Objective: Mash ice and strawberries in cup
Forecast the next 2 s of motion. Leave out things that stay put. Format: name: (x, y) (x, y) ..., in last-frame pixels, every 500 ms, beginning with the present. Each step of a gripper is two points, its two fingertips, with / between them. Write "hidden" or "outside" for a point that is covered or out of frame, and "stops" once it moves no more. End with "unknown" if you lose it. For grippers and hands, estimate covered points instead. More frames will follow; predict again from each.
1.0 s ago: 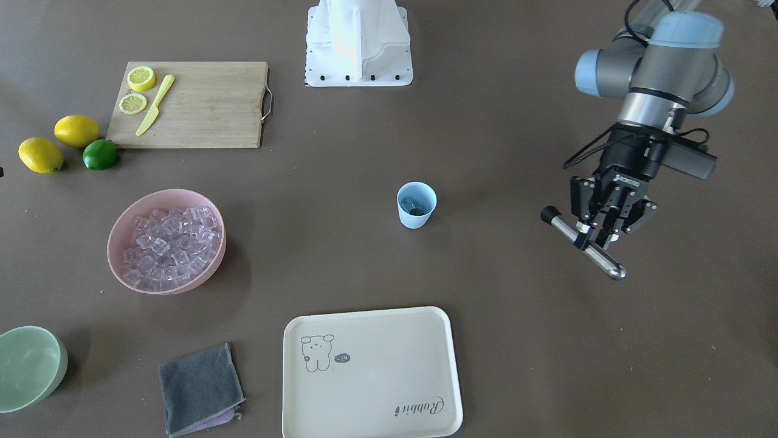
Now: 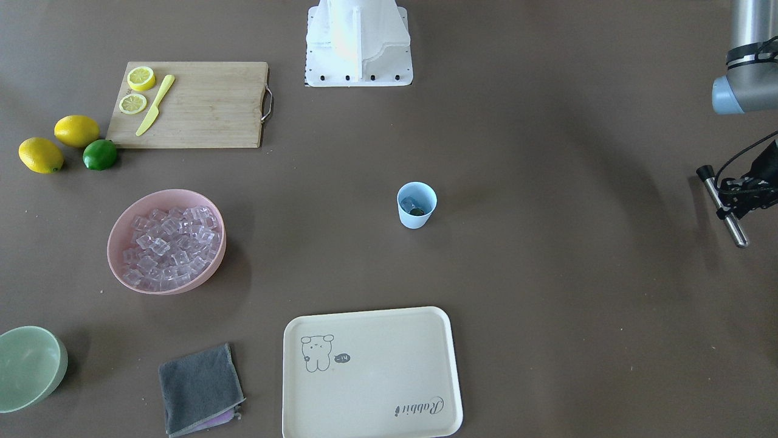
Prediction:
robot's left gripper: (736, 218)/(723, 217) (751, 222)/(718, 218) outside outside outside

